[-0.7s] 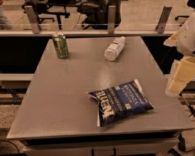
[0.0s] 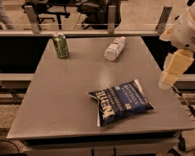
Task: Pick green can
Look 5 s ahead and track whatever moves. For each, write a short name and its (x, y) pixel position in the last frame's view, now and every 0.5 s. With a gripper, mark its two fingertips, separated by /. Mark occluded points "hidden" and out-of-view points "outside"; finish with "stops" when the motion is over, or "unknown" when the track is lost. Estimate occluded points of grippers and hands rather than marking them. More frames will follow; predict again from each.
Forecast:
robot gripper: (164, 87)/(162, 38) (145, 76)/(149, 34) (124, 69)/(131, 33) (104, 64)/(114, 32) (92, 59)/(104, 31) (81, 55)/(94, 30) (72, 52)/(85, 30) (63, 52)/(76, 31) (53, 51)/(66, 32) (52, 51)/(63, 34) (54, 48)/(61, 35)

